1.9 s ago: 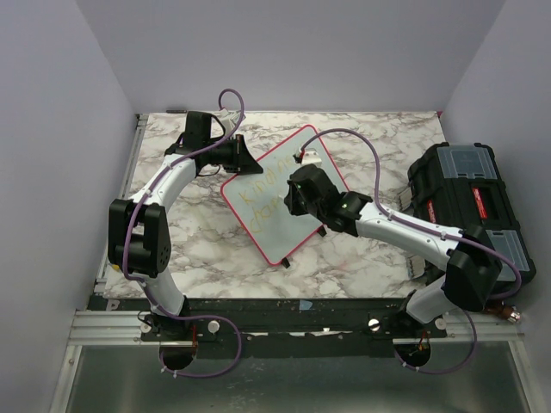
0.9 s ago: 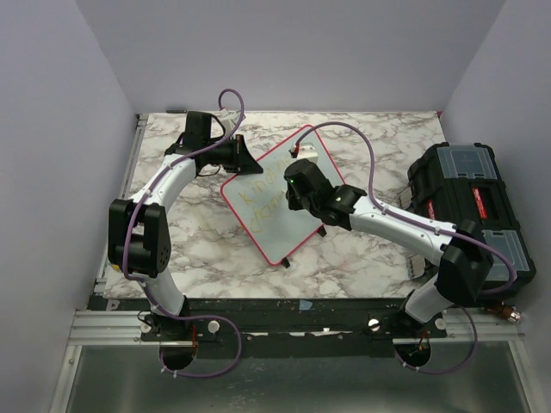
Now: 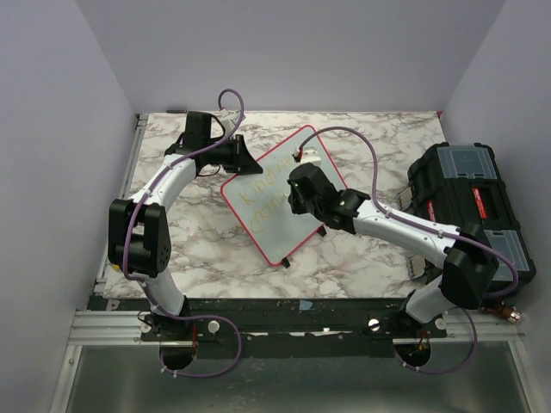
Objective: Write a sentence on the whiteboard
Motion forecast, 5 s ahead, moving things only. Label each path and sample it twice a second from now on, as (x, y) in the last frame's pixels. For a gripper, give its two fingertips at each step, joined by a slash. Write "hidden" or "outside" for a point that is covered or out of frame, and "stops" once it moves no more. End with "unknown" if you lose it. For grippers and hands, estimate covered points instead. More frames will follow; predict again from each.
white marker: hidden (300, 210) (299, 210) (295, 198) (296, 196) (297, 194) (298, 194) (299, 194) (300, 193) stops
robot's right gripper: (290, 199)/(292, 199) (296, 211)/(298, 211) (294, 214)/(295, 214) (295, 185)/(297, 185) (298, 187)/(299, 187) (295, 193)/(296, 193) (294, 195)/(296, 195) (299, 193)/(300, 193) (299, 191)/(300, 191) (297, 192)/(298, 192) (292, 190)/(293, 190)

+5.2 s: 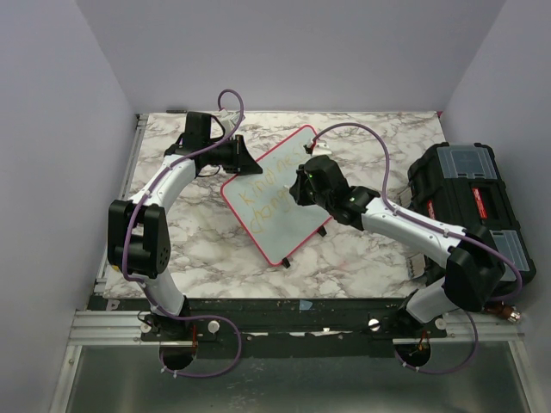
white marker: (295, 190) (299, 197) (303, 201) (309, 188) (314, 172) (313, 179) (311, 182) (310, 182) (309, 182) (307, 187) (309, 190)
robot's right gripper: (291, 191)/(293, 190) (294, 198)/(296, 198) (300, 201)/(301, 201) (306, 177)/(307, 177) (313, 171)/(314, 171) (309, 179)/(311, 179) (309, 182)/(310, 182) (307, 182)/(308, 182) (305, 183)/(306, 183) (302, 186)/(304, 186) (305, 191)/(306, 191)

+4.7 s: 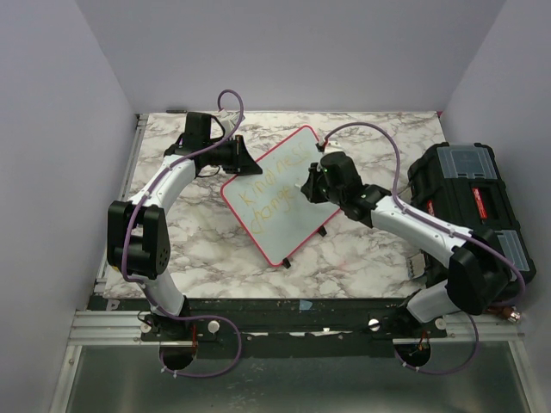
white marker: (307, 189) (310, 191) (313, 194) (319, 186) (322, 186) (322, 201) (323, 203) (322, 205) (317, 211) (307, 222) (299, 229)
robot's right gripper: (303, 189)/(304, 189) (307, 191)/(308, 191) (310, 194)/(311, 194) (307, 200)/(308, 200) (319, 189)/(321, 189) (320, 201)/(322, 201) (321, 203)/(323, 203) (321, 204)/(322, 204) (318, 208)/(319, 208) (298, 231)/(299, 231) (293, 235)/(294, 234)

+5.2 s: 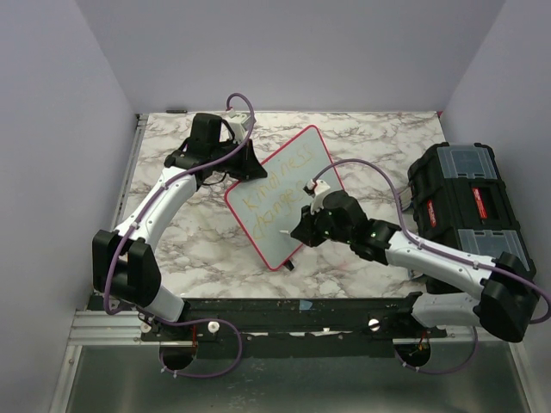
white marker: (294, 233) (295, 243) (298, 250) (303, 235) (307, 230) (304, 231) (306, 233) (309, 236) (300, 228) (302, 221) (314, 211)
robot's right gripper: (292, 233)/(293, 232) (292, 236)/(294, 235) (298, 248)/(299, 248) (301, 237)/(302, 236) (305, 227)/(306, 227) (302, 231)/(304, 230) (303, 235)/(304, 234) (309, 240)/(310, 239) (298, 226)/(299, 226) (297, 223)/(299, 223) (314, 206)/(315, 205)

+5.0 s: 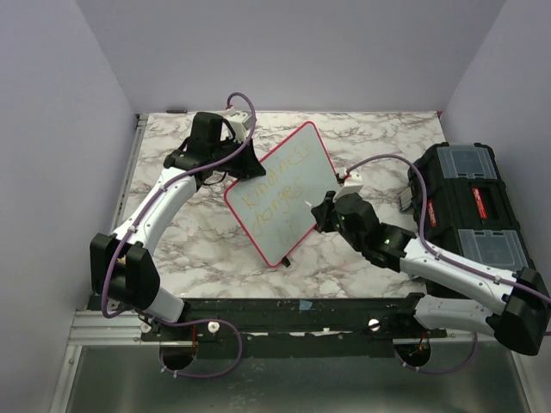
white marker: (315, 210) (311, 221) (307, 224) (309, 228) (313, 232) (311, 229) (310, 220) (311, 210) (315, 218) (314, 221) (313, 222)
robot's right gripper: (314, 209)/(316, 208) (310, 221)/(311, 221) (304, 223)/(306, 222) (307, 228)/(308, 227) (310, 233)/(311, 233) (310, 228)/(311, 228) (307, 219)/(309, 219) (310, 208)/(312, 208) (316, 219)/(317, 219) (312, 222)/(314, 222) (310, 222)/(312, 222)

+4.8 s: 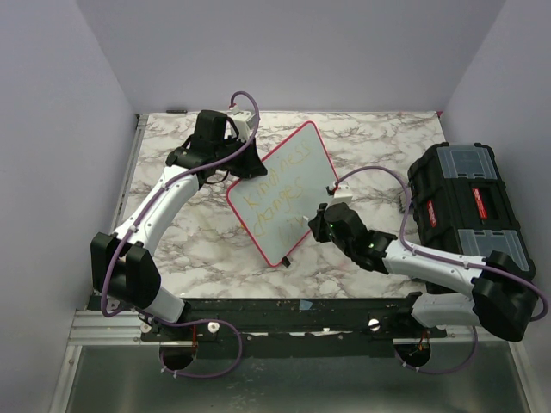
white marker: (313, 223) (313, 222) (313, 221) (315, 219) (317, 216) (315, 216) (313, 217) (315, 222) (318, 222) (320, 221) (329, 206)
robot's right gripper: (311, 222)/(312, 222) (310, 222)/(312, 221) (311, 221)/(312, 221) (314, 219)/(315, 219) (315, 215)/(317, 215) (313, 214)/(315, 214) (311, 217)/(313, 216) (312, 222)/(314, 222) (315, 223)/(317, 222) (319, 222)/(321, 222) (330, 201)/(331, 201)

